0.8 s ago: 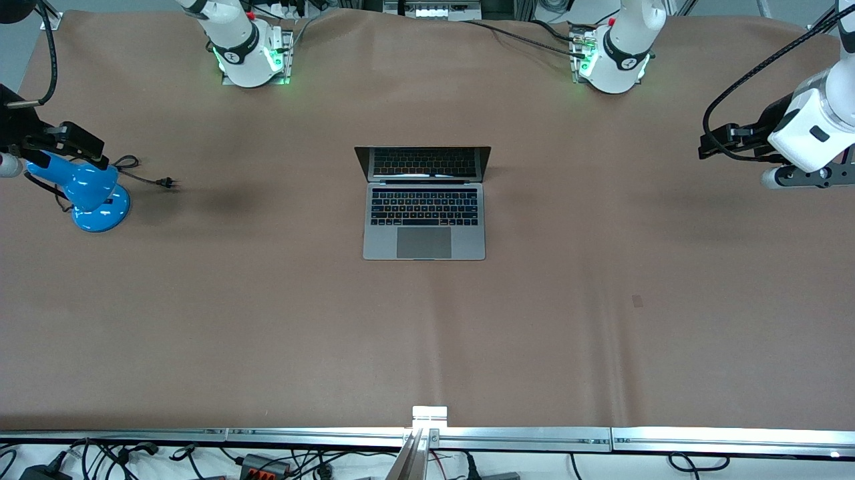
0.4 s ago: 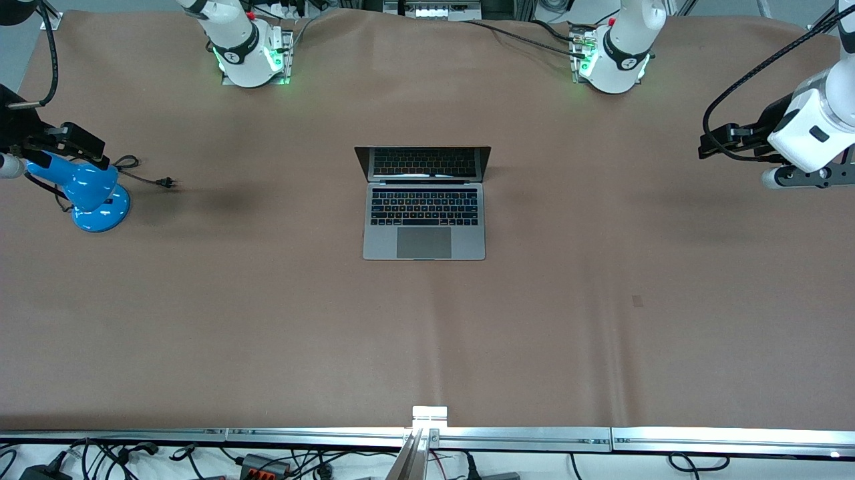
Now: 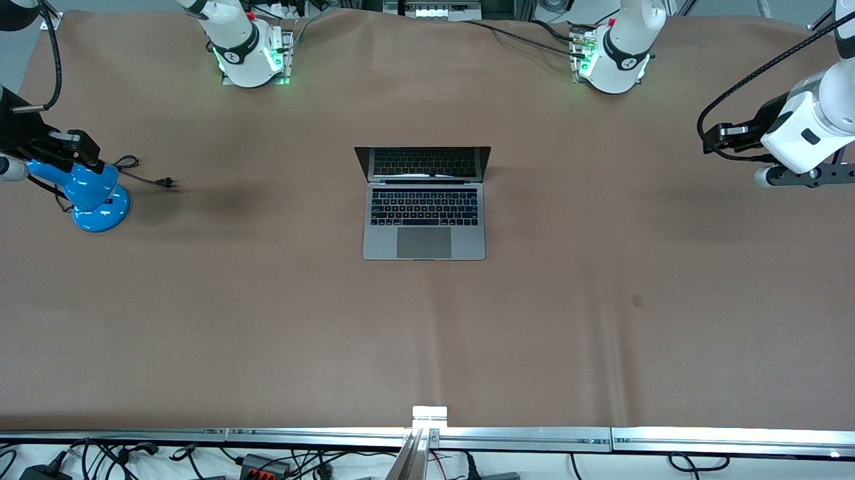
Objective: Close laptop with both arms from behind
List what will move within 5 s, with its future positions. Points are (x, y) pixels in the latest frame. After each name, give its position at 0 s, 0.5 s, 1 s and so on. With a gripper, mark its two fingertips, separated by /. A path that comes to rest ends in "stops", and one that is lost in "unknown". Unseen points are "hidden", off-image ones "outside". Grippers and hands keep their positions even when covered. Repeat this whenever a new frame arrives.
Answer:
silver laptop: (423, 203) (423, 203) (423, 203) (423, 203) (423, 203) (423, 204) (423, 206) (423, 214) (423, 218) stops
robot's left gripper: (704, 148)/(734, 147) (712, 141)/(712, 141) (630, 138)/(630, 138) (529, 132)/(529, 132) (487, 121)/(488, 121) (485, 129)/(485, 129) (475, 146)/(476, 146) (471, 165)/(471, 165) (469, 187)/(469, 187) (466, 204)/(466, 204) (461, 209)/(461, 209)
robot's right gripper: (70, 168)/(101, 169) (99, 166)/(99, 166) (175, 160)/(176, 160) (268, 143)/(268, 143) (344, 119)/(344, 119) (371, 126)/(372, 126) (378, 144)/(379, 144) (370, 168)/(371, 168) (374, 199)/(375, 199) (378, 228)/(378, 228) (380, 234)/(381, 234)

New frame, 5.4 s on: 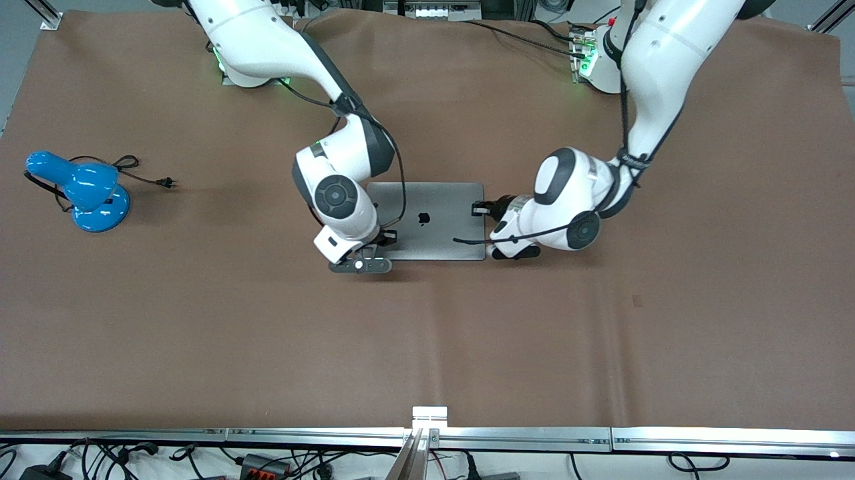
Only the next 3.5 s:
robot's left gripper: (474, 205)/(475, 205) (566, 176)/(567, 176) (688, 170)/(710, 176) (749, 157)/(795, 167) (714, 158)/(766, 154) stops
robot's right gripper: (374, 246)/(374, 246) (298, 238)/(298, 238) (224, 232)/(229, 232) (149, 235)/(194, 238) (76, 234)/(128, 236) (48, 224)/(100, 228) (52, 198)/(105, 199) (60, 177)/(112, 178)

